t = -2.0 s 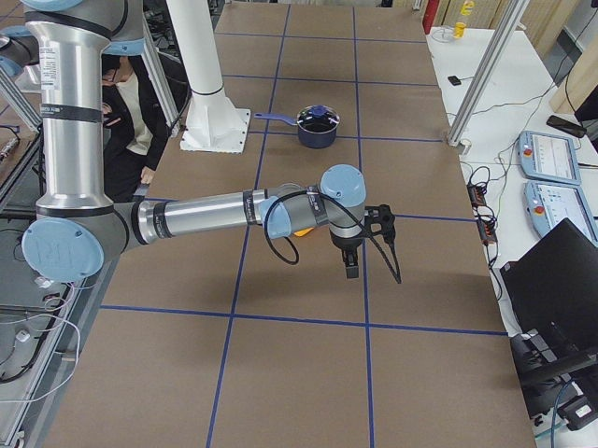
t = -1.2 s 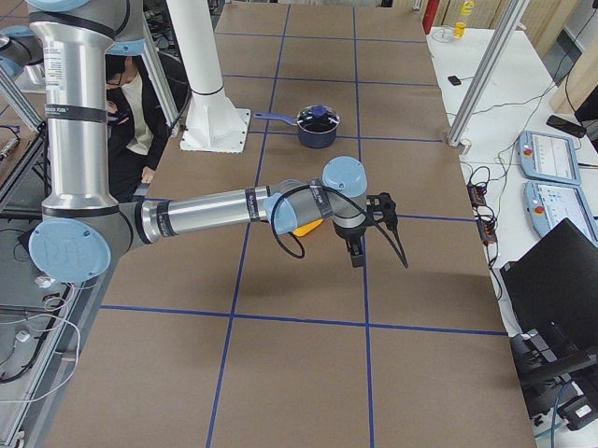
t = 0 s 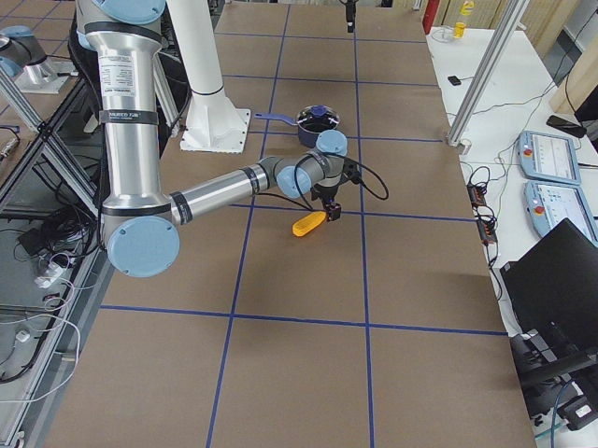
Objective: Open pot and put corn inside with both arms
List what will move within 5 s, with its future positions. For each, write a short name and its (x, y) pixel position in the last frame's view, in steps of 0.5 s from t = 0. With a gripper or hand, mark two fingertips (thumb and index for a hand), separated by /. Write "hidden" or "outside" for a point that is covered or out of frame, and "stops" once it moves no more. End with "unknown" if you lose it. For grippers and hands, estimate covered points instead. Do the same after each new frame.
yellow corn cob: (309, 223) (309, 223) (309, 223) (308, 224) (307, 224) (317, 212) (326, 200) (334, 191) stops
robot's left gripper: (353, 28)/(352, 31) (338, 53)/(336, 59) (332, 60)/(330, 67) (331, 61)/(329, 68) (333, 63)/(331, 70) (333, 72)/(331, 79) (330, 86)/(328, 96) (333, 92)/(331, 103) (328, 98)/(325, 110) (323, 103)/(320, 116) (322, 106)/(319, 117)
robot's right gripper: (315, 200)/(329, 219) (310, 207)/(324, 225) (305, 210)/(319, 228) (303, 214)/(315, 229) (304, 221)/(311, 228) (310, 212)/(317, 220) (327, 193)/(333, 201) (331, 188)/(337, 197) stops

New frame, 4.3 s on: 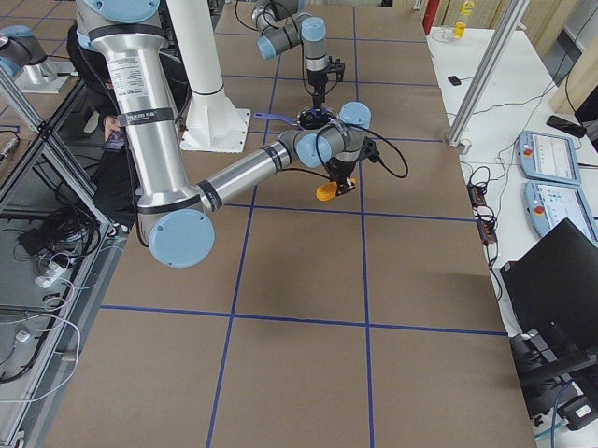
yellow corn cob: (335, 189) (335, 189) (335, 189) (336, 186) (339, 174) (339, 154) (338, 132) (334, 116) (330, 112) (325, 113) (321, 114)
glass lid with blue knob: (318, 117) (317, 117) (317, 117) (316, 114) (315, 104) hidden hidden hidden hidden hidden (331, 53)
hand on the left: (116, 124)/(106, 138) (116, 124)/(106, 138) (116, 124)/(106, 138) (121, 132)/(110, 146) (137, 160)/(127, 172) (142, 169)/(132, 180) stops
robot's left gripper: (324, 102)/(321, 114) (322, 105)/(319, 117) (322, 107)/(319, 117) (322, 107)/(319, 117) (320, 97)/(316, 105) (321, 78)/(316, 86) (331, 65)/(325, 72) (333, 59)/(326, 65) (335, 53)/(329, 58) (335, 43)/(328, 48) (334, 42)/(328, 47)
robot's right gripper: (332, 185)/(338, 194) (332, 186)/(338, 194) (332, 186)/(337, 194) (332, 186)/(337, 195) (336, 174)/(342, 182) (340, 155)/(345, 164) (336, 129)/(339, 138) (333, 114)/(334, 121) (327, 104)/(328, 110) (322, 105)/(324, 112) (320, 111)/(321, 118)

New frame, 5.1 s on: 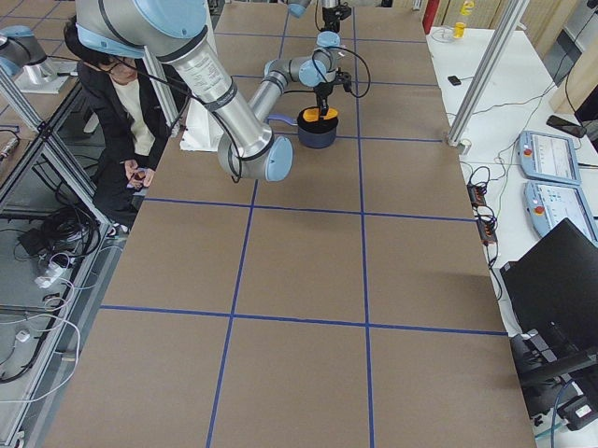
yellow corn cob: (320, 114) (319, 120) (318, 126) stops
robot's left gripper: (334, 42)/(328, 47) (335, 42)/(328, 47) (334, 43)/(328, 48) (334, 45)/(329, 50) (335, 46)/(329, 51) (336, 47)/(330, 51) (337, 46)/(331, 52) (338, 44)/(330, 50) (343, 29)/(334, 34) (351, 12)/(341, 17) (352, 4)/(343, 9)
robot's right gripper: (319, 113)/(320, 120) (319, 111)/(322, 124) (324, 107)/(328, 121) (325, 106)/(330, 121) (325, 107)/(330, 121) (326, 107)/(330, 121) (326, 107)/(331, 122) (335, 107)/(340, 123) (356, 125)/(363, 143) (377, 168)/(387, 189) (377, 213)/(384, 241)

